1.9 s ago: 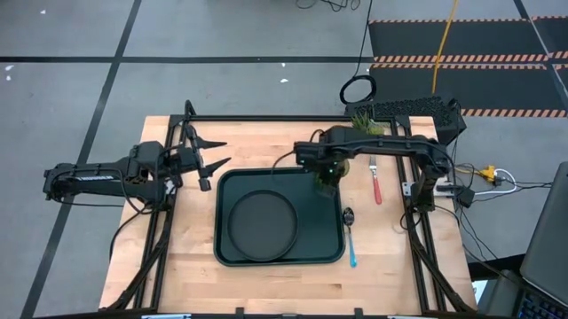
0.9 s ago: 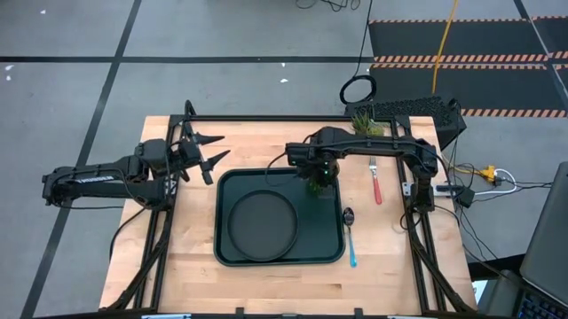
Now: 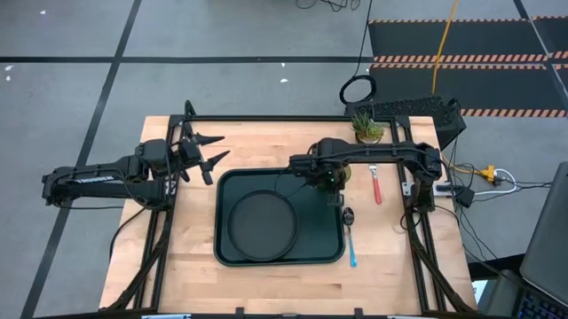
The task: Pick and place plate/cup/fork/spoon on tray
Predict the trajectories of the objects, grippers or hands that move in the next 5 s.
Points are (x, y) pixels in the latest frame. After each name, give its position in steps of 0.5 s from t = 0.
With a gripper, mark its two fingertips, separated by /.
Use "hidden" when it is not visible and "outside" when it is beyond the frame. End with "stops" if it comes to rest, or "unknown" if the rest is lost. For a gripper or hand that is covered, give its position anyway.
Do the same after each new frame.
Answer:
green translucent cup: (334, 179) (330, 180) (327, 181) (325, 182) (324, 180) (324, 178) stops
robot's right gripper: (335, 186)/(335, 186) (328, 187)/(328, 187) (329, 186)/(329, 185) (329, 186)/(329, 185) (330, 189)/(330, 188) (331, 192)/(331, 186) (330, 189)/(330, 183) (329, 184)/(329, 178) (329, 184)/(329, 178) (327, 183)/(328, 177) (345, 169)/(350, 165)

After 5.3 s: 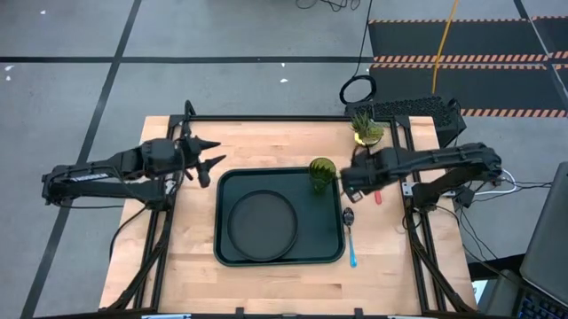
black round plate: (263, 225) (263, 225) (263, 225) (263, 225) (263, 225) (270, 224) (276, 223) stops
robot's left gripper: (222, 145)/(226, 157) (232, 175)/(235, 185) (233, 192)/(236, 203) (224, 201)/(226, 212) (221, 215)/(219, 227) (233, 217)/(232, 228) (237, 208)/(236, 220) (233, 228)/(231, 239) (241, 221)/(240, 233) (244, 212)/(244, 223) (230, 202)/(230, 214)
robot's right gripper: (365, 182)/(370, 179) (376, 200)/(381, 198) (377, 202)/(382, 199) (377, 203)/(382, 199) (377, 205)/(382, 201) (377, 205)/(382, 202) (376, 207)/(381, 204) (376, 209)/(381, 206) (375, 211)/(380, 208) (375, 213)/(380, 210) (381, 202)/(387, 199)

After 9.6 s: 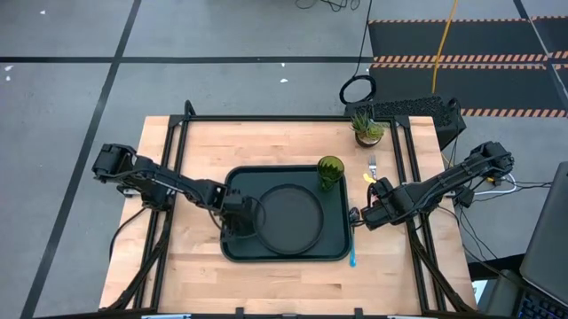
robot's left gripper: (240, 217)/(239, 228) (241, 216)/(240, 227) (241, 214)/(240, 225) (241, 217)/(240, 228) (241, 215)/(240, 226) (242, 214)/(241, 225) (242, 211)/(241, 222) (242, 208)/(242, 220) (245, 202)/(244, 213) (239, 180)/(240, 192) (235, 167)/(237, 179)
robot's right gripper: (380, 204)/(386, 202) (380, 205)/(385, 202) (380, 206)/(385, 203) (380, 206)/(385, 203) (380, 206)/(385, 203) (379, 206)/(384, 204) (379, 206)/(384, 204) (379, 206)/(384, 204) (379, 206)/(384, 204) (376, 202)/(381, 199) (388, 186)/(394, 184)

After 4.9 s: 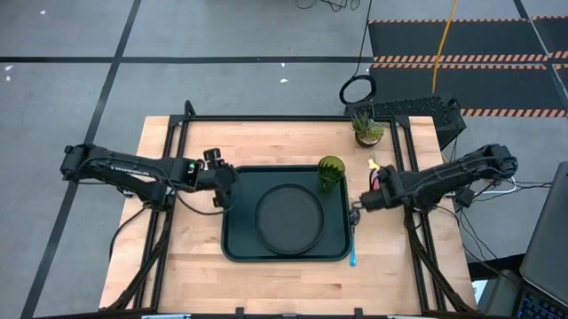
robot's left gripper: (231, 169)/(233, 181) (242, 158)/(242, 169) (242, 153)/(242, 153) (241, 160)/(241, 161) (241, 159)/(241, 161) (241, 159)/(241, 161) (241, 160)/(241, 161) (239, 164)/(239, 165) (239, 164)/(239, 165) (238, 171)/(238, 173) (238, 172)/(238, 173)
robot's right gripper: (391, 190)/(396, 188) (385, 177)/(390, 175) (381, 171)/(387, 170) (376, 184)/(384, 183) (375, 178)/(383, 178) (372, 172)/(380, 172) (370, 163)/(377, 164) (371, 172)/(378, 173) (372, 174)/(380, 175) (368, 175)/(376, 176) (373, 177)/(376, 177)

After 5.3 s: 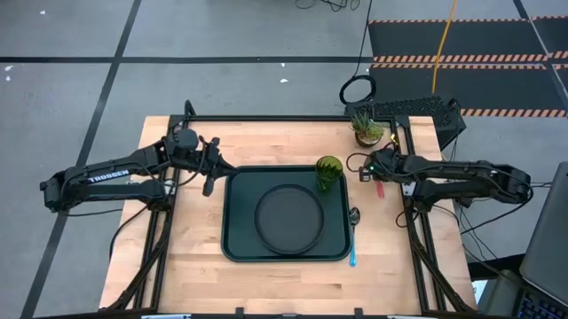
fork with red handle: (375, 175) (368, 164) (363, 152) (324, 160) (284, 178) (262, 201) (252, 210) (243, 213) (242, 211) (245, 223) (245, 224)
robot's left gripper: (238, 172)/(238, 173) (240, 171)/(240, 173) (241, 179)/(240, 180) (241, 170)/(241, 171) (230, 148)/(230, 149) (210, 126)/(210, 128) (206, 120)/(207, 121) (195, 119)/(196, 120) stops
robot's right gripper: (373, 170)/(374, 170) (364, 157)/(364, 157) (360, 145)/(360, 145) (326, 153)/(327, 152) (285, 167)/(286, 166) (260, 198)/(261, 198) (247, 204)/(248, 204) (239, 208)/(240, 208) (238, 207)/(239, 206) (239, 220)/(240, 219) (238, 220)/(240, 220)

